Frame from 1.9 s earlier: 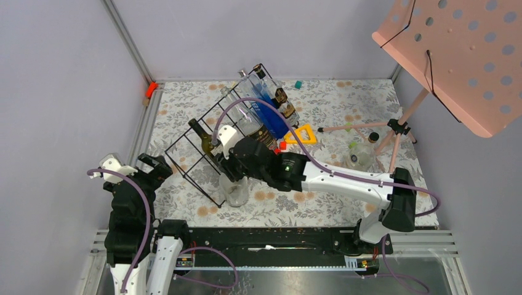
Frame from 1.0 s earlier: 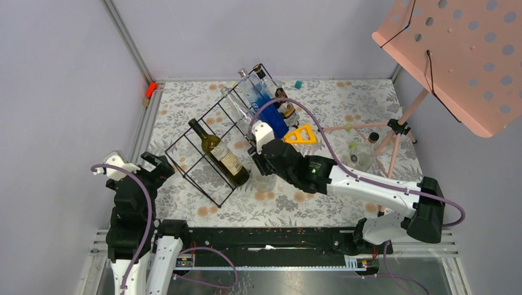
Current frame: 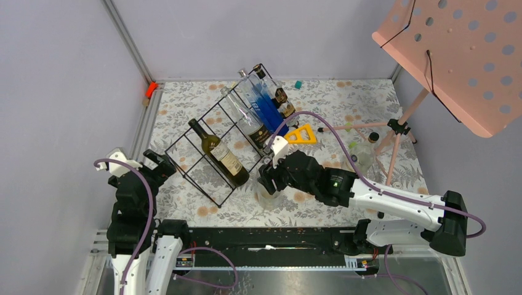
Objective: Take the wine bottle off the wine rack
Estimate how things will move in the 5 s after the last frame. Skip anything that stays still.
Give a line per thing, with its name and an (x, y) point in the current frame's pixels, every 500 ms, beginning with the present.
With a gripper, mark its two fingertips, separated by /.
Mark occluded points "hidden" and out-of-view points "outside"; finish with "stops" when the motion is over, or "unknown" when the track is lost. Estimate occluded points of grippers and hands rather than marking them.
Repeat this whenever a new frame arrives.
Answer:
clear glass bottle: (268, 190) (269, 188) (273, 185) (289, 174) (305, 160) (318, 151) (330, 146) (338, 143) stops
robot's right gripper: (258, 179)/(270, 167) (262, 172)/(276, 164) (267, 166)/(276, 162) (286, 152)/(295, 149) (304, 138)/(314, 136) (322, 127)/(331, 127) (340, 122)/(349, 123) (345, 121)/(354, 123) (342, 126)/(362, 128) (345, 116)/(369, 118) (336, 109)/(359, 108)

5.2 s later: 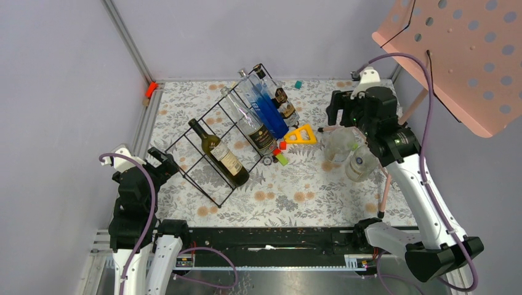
dark green wine bottle: (222, 156) (222, 156) (222, 156) (222, 156) (222, 156) (221, 156) (221, 156) (223, 157) (230, 162) (237, 172) (245, 179)
robot's right gripper: (327, 109)/(350, 106) (268, 122)/(285, 111) (208, 130)/(222, 117) (192, 132)/(203, 122) (191, 135)/(201, 125) (193, 141)/(199, 135) (193, 140)/(199, 134) (198, 138)/(203, 132) (210, 147)/(215, 140) (220, 153)/(224, 145) (228, 167)/(232, 159)

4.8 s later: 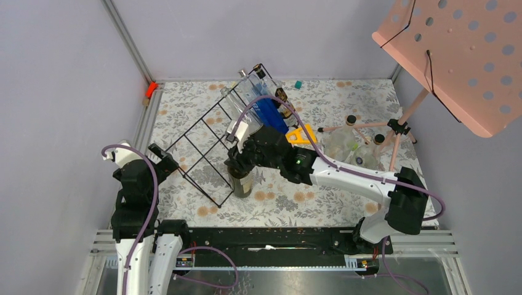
dark green wine bottle: (240, 175) (250, 183) (265, 178) (280, 172) (299, 167) (321, 161) (340, 156) (343, 155) stops
robot's right gripper: (225, 162)/(229, 154) (237, 170)/(241, 162) (251, 165)/(256, 158) (268, 154)/(274, 148) (290, 146)/(298, 142) (317, 137)/(325, 135) (341, 132)/(350, 131) (346, 132)/(358, 132) (341, 135)/(365, 134) (343, 122)/(370, 121) (339, 93)/(366, 94)

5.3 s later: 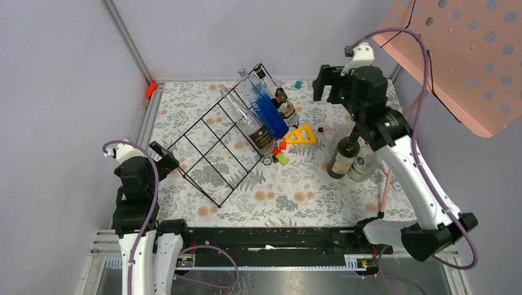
clear bottle with dark label: (250, 124) (250, 124) (250, 124) (250, 124) (250, 124) (252, 125) (255, 127) (260, 130) (268, 138) (278, 150) (289, 161)
robot's right gripper: (314, 83)/(340, 81) (259, 82)/(279, 73) (233, 100)/(244, 90) (230, 107)/(240, 98) (227, 111)/(236, 102) (226, 105)/(232, 100) (230, 106)/(236, 100) (239, 109)/(245, 102) (251, 113)/(258, 107) (268, 124)/(276, 118) (280, 136)/(287, 130)

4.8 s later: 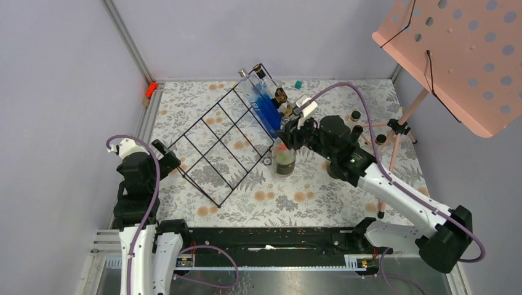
clear bottle with dark label: (285, 156) (295, 166) (316, 173) (343, 175) (354, 174) stops
robot's right gripper: (275, 131)/(283, 124) (288, 145)/(296, 138) (316, 154)/(326, 149) (342, 153)/(353, 151) (357, 149)/(368, 150) (351, 149)/(378, 150) (351, 132)/(381, 128) (304, 121)/(328, 104) (264, 115)/(282, 98) (249, 98)/(265, 82) (250, 95)/(265, 80)

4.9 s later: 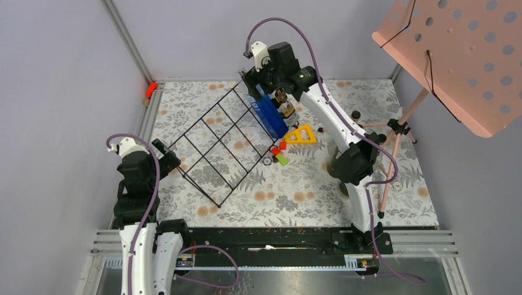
blue square bottle: (266, 108) (266, 108) (266, 108) (266, 108) (266, 109) (268, 111) (267, 108) (271, 112) (281, 107) (295, 121) (304, 148)
robot's right gripper: (250, 94)/(265, 79) (247, 95)/(260, 81) (245, 92)/(259, 78) (244, 97)/(256, 85) (244, 97)/(255, 86) (246, 97)/(256, 86) (251, 97)/(260, 86) (256, 101)/(265, 89) (265, 94)/(276, 81) (281, 104)/(294, 91) (291, 131)/(305, 120)

